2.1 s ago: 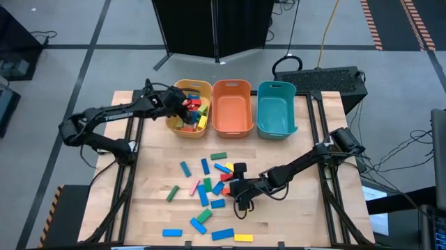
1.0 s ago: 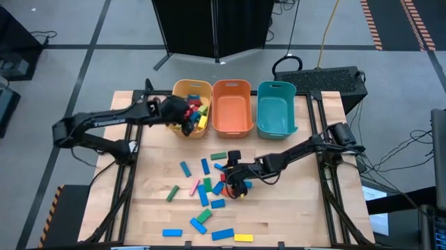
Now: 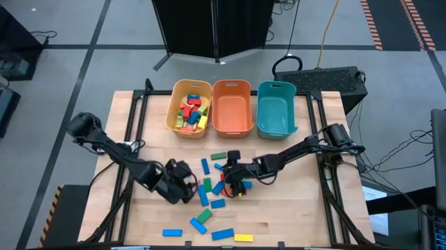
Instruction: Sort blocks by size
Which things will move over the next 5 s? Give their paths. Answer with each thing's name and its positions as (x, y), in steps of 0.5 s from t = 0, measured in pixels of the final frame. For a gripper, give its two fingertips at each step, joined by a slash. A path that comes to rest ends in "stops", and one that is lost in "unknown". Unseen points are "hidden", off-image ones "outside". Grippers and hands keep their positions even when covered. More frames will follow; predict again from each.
green rectangular block: (204, 216) (204, 216) (204, 216) (204, 216) (204, 216) (204, 214) (205, 203) (205, 192) (206, 183) hidden hidden
robot's left gripper: (192, 174)/(197, 183) (202, 196)/(206, 207) (207, 208)/(210, 219) (203, 209)/(207, 220) (202, 209)/(206, 220) (202, 209)/(204, 215) (198, 198)/(201, 204) (199, 184)/(202, 190) (200, 168)/(203, 174) (203, 151)/(206, 156) (200, 127)/(203, 132)

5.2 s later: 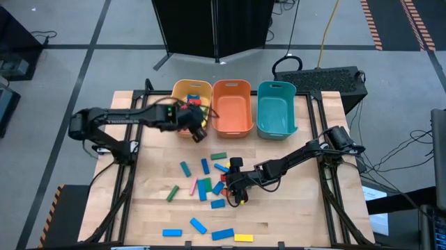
robot's left gripper: (197, 118)/(200, 122) (191, 107)/(195, 111) (187, 102)/(193, 106) (181, 97)/(187, 101) (180, 92)/(185, 96) (189, 98)/(194, 104) (207, 136)/(209, 143) (215, 146)/(216, 154) (216, 145)/(218, 152) (213, 152)/(214, 159) (211, 156)/(212, 163)
robot's right gripper: (224, 187)/(223, 176) (225, 188)/(224, 177) (225, 188)/(224, 177) (225, 188)/(224, 177) (224, 190)/(223, 178) (228, 195)/(225, 183) (228, 197)/(225, 185) (226, 197)/(224, 185) (224, 184)/(223, 172) (229, 184)/(228, 173) (225, 175)/(226, 164)

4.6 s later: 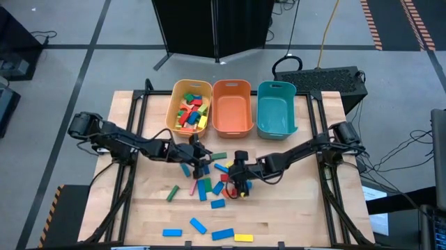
robot's left gripper: (213, 153)/(214, 161) (211, 156)/(212, 163) (202, 161)/(203, 168) (195, 161)/(196, 168) (200, 161)/(199, 168) (203, 159)/(200, 166) (208, 160)/(202, 170) (206, 163)/(200, 170) (207, 159)/(206, 162) (216, 154)/(214, 158) (224, 128)/(223, 132)
robot's right gripper: (229, 181)/(229, 169) (224, 173)/(225, 162) (224, 171)/(225, 159) (223, 170)/(224, 159) (222, 168)/(223, 157) (228, 166)/(228, 155) (234, 166)/(234, 155) (239, 166)/(239, 155) (243, 163)/(244, 152) (248, 162)/(249, 151) (249, 166)/(251, 155)

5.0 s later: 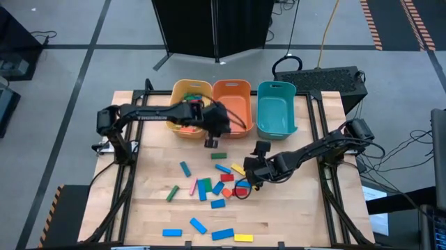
yellow block: (238, 169) (238, 169) (238, 169) (238, 169) (238, 169) (238, 169) (237, 163) (237, 156) (236, 153) (235, 151) (233, 150)
robot's left gripper: (224, 128)/(223, 132) (230, 99)/(231, 103) (228, 105)/(229, 109) (228, 106)/(230, 113) (222, 106)/(223, 116) (224, 126)/(222, 136) (222, 137)/(220, 146) (227, 142)/(223, 152) (230, 147)/(225, 156) (232, 145)/(226, 157) (232, 141)/(228, 152)
robot's right gripper: (249, 166)/(251, 155) (249, 170)/(252, 159) (248, 170)/(250, 159) (243, 168)/(246, 157) (239, 174)/(242, 164) (240, 173)/(244, 163) (242, 166)/(243, 163) (240, 159)/(241, 155) (237, 152)/(239, 149) stops

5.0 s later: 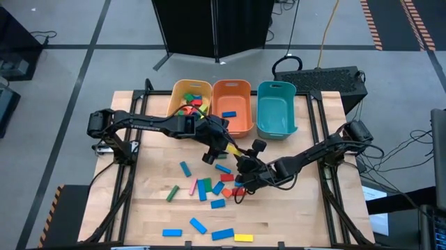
yellow block: (233, 150) (234, 150) (235, 128) (230, 123) (225, 118) stops
robot's left gripper: (232, 141)/(228, 152) (231, 145)/(230, 149) (230, 125)/(229, 130) (220, 105)/(221, 110) (219, 102)/(221, 111) (218, 103)/(220, 112) (220, 106)/(222, 115) (219, 125)/(220, 135) (219, 153)/(218, 163) (221, 164)/(219, 175) (225, 170)/(223, 180)
robot's right gripper: (235, 153)/(237, 149) (235, 153)/(238, 148) (240, 152)/(246, 144) (242, 160)/(248, 151) (242, 162)/(248, 154) (244, 171)/(250, 162) (246, 173)/(250, 164) (247, 181)/(251, 172) (247, 190)/(248, 180) stops

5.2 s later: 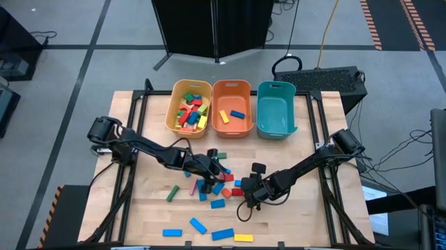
blue block: (242, 184) (240, 181) (236, 178) (233, 175) (233, 176) (233, 177) (234, 177) (236, 163) (236, 137) (230, 119) (231, 126)
robot's left gripper: (226, 171)/(225, 181) (229, 173)/(226, 183) (232, 170)/(230, 181) (231, 171)/(229, 181) (232, 170)/(230, 181) (234, 172)/(232, 182) (233, 176)/(232, 180) (235, 165)/(235, 170) (234, 135)/(235, 139) (228, 118)/(230, 122) (224, 116)/(228, 123)
robot's right gripper: (246, 187)/(247, 182) (244, 182)/(244, 178) (237, 181)/(237, 177) (235, 178)/(236, 174) (236, 179)/(237, 175) (236, 179)/(237, 175) (236, 180)/(237, 175) (240, 177)/(244, 168) stops

